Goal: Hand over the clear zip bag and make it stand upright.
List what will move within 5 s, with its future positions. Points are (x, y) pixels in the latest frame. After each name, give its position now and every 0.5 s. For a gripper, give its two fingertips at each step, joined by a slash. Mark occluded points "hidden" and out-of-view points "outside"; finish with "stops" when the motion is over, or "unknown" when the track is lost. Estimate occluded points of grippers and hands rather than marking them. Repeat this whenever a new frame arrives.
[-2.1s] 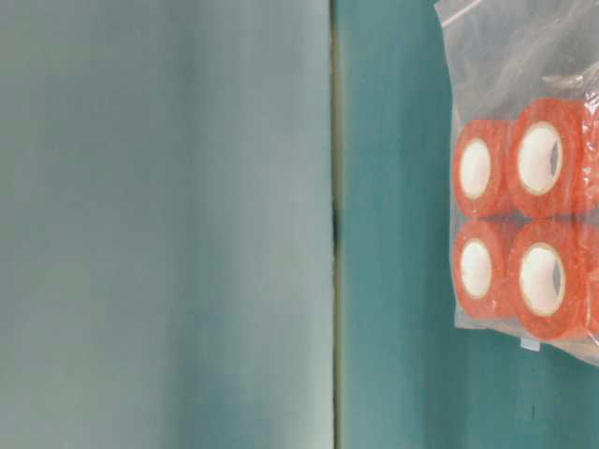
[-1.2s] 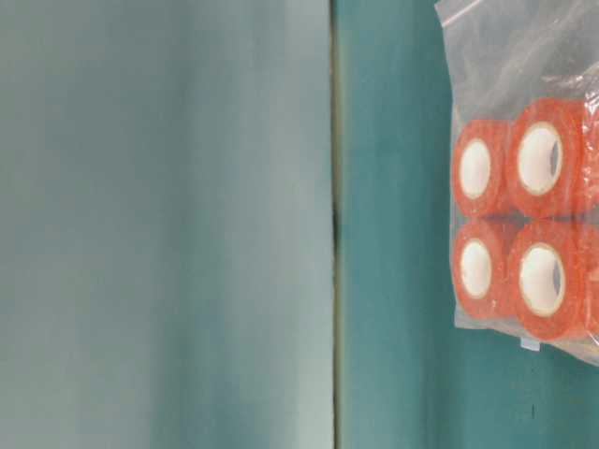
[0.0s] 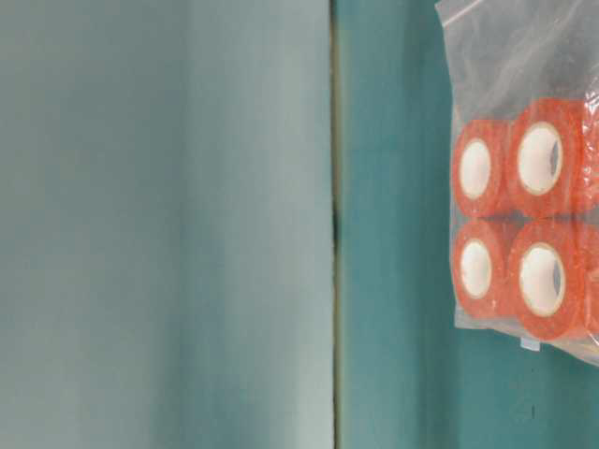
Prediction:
clear zip bag with orange tape rolls: (533, 172) (533, 172) (533, 172) (533, 172) (533, 172) (533, 172) (533, 172) (526, 163) (472, 149) (426, 154) (391, 166)
left gripper: outside outside (486, 72)/(522, 0) (496, 64)/(524, 7) (513, 49)/(528, 20) (529, 35)/(532, 32) (530, 35)/(532, 33) (492, 32)/(494, 30) (392, 53)/(394, 53) (331, 90)/(333, 90) (286, 128)/(288, 129)

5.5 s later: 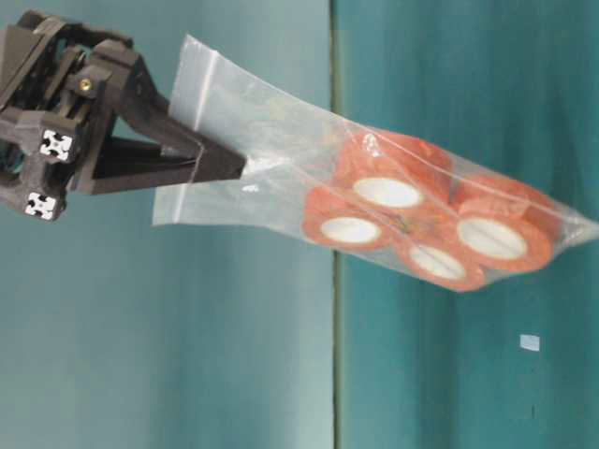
clear zip bag with orange tape rolls: (356, 178) (323, 166) (321, 170) (320, 174) (321, 178) (331, 181) (340, 184) stops
left gripper: (241, 166)/(243, 167) (216, 181)/(218, 182) (215, 179)/(217, 181) (214, 177)/(215, 179) (215, 176)/(217, 178) (225, 178)/(227, 179) (234, 179)/(236, 181) (240, 179)/(242, 181) (244, 180)/(246, 182) stops
right gripper: outside outside outside outside outside outside outside outside outside (307, 413)/(324, 442) (376, 348)/(408, 356)

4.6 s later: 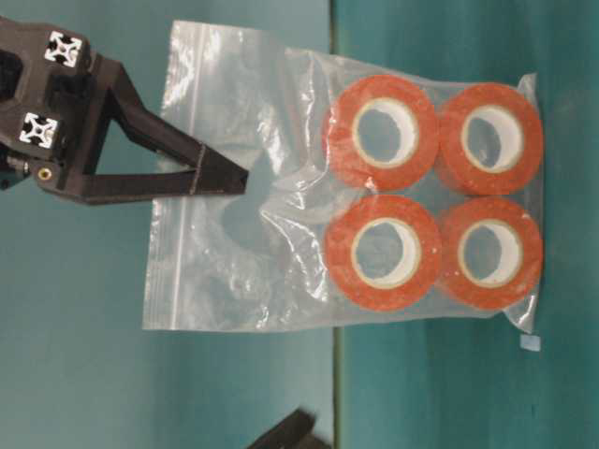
left gripper: (244, 181)/(246, 182) (245, 182)/(247, 183) (245, 183)/(247, 185) (245, 183)/(247, 185) (246, 182)/(248, 184) (254, 178)/(256, 180) (255, 184)/(257, 186) (252, 190)/(259, 193) (234, 186)/(252, 192) (183, 161)/(201, 166) (134, 109)/(140, 112)
right gripper: (307, 413)/(324, 442) (384, 340)/(418, 346) (429, 292)/(473, 282) (447, 255)/(498, 243) (447, 245)/(496, 230) (452, 232)/(480, 220) (459, 226)/(479, 217) (465, 224)/(481, 215) stops

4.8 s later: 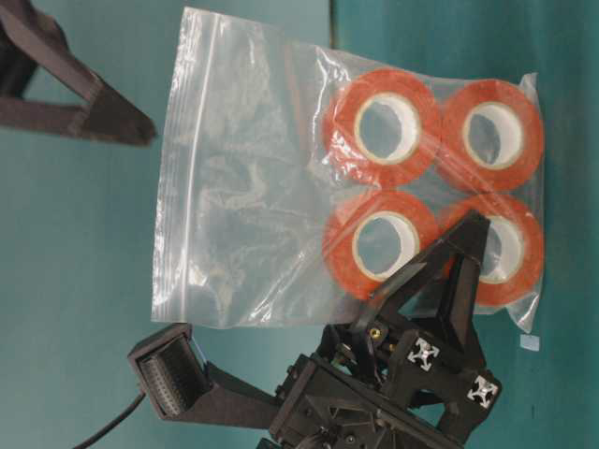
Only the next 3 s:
left gripper: (140, 131)/(153, 135) (125, 78)/(121, 79) (121, 17)/(114, 17) outside outside outside outside

